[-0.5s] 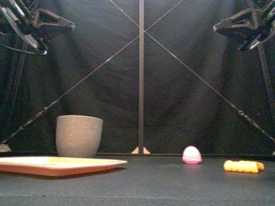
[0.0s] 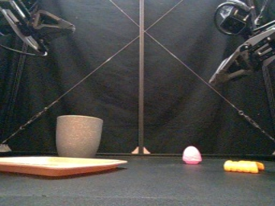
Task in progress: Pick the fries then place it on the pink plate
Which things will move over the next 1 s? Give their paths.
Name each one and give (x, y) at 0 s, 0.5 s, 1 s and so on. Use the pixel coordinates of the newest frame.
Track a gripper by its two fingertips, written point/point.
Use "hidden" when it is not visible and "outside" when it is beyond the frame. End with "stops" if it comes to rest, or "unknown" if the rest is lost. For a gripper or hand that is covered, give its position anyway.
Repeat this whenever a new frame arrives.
right gripper: (210, 83)/(213, 84) (202, 90)/(223, 82) (228, 122)/(268, 123)

